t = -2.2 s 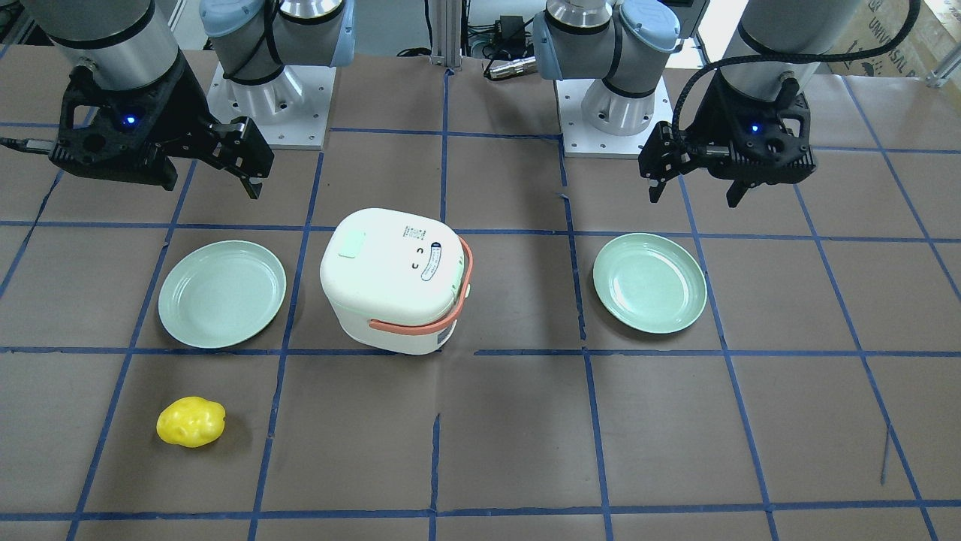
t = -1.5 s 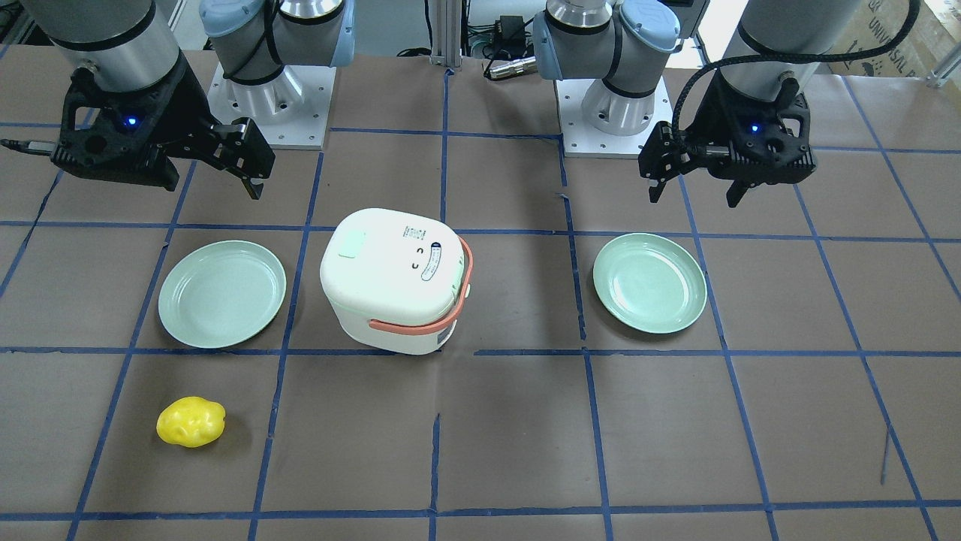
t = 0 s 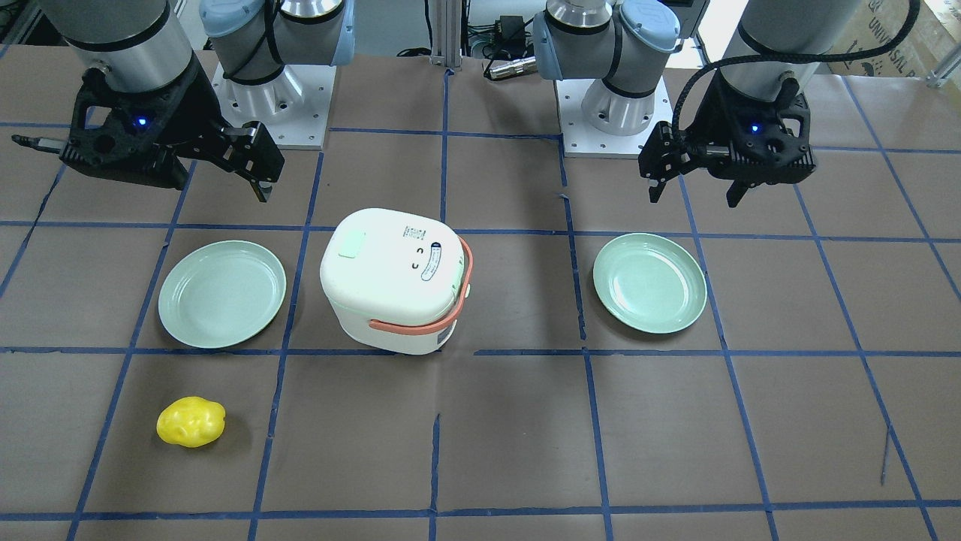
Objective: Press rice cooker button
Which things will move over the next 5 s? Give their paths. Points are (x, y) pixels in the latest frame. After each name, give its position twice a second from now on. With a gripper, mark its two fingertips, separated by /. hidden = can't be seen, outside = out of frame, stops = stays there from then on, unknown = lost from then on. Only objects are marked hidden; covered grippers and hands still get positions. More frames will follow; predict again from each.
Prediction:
robot's right gripper: (263, 195)/(186, 186) (277, 196)/(207, 188) (328, 213)/(307, 212) (337, 240)/(335, 240) (346, 240)/(343, 240) (348, 240)/(346, 239) (350, 241)/(347, 240) (351, 245)/(349, 245) stops

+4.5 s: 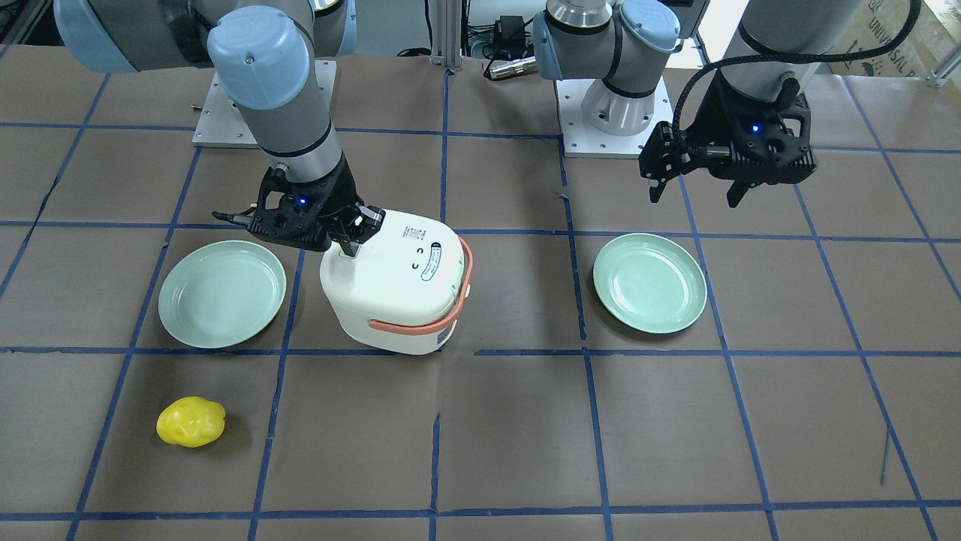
robot's right gripper: (352, 249)/(349, 249) (352, 249)/(349, 249) (352, 249)/(349, 249) (352, 248)/(349, 248) (352, 248)/(349, 248) (353, 248)/(350, 247) (351, 249)/(347, 249) (350, 248)/(346, 248) (350, 243)/(343, 242) (286, 220)/(268, 219) (213, 187)/(181, 189)

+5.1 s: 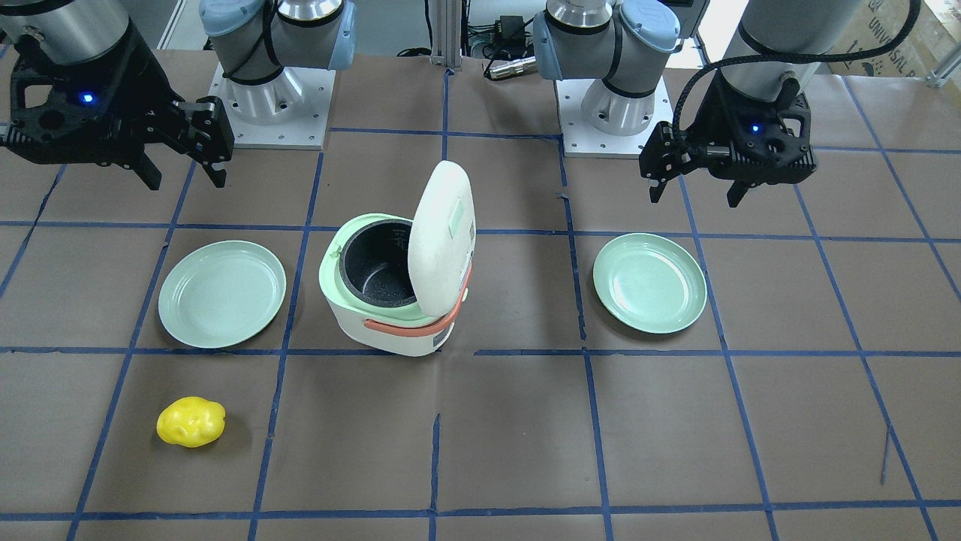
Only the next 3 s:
robot's right gripper: (214, 184)/(166, 187) (237, 184)/(152, 187) (252, 191)/(170, 191) stops

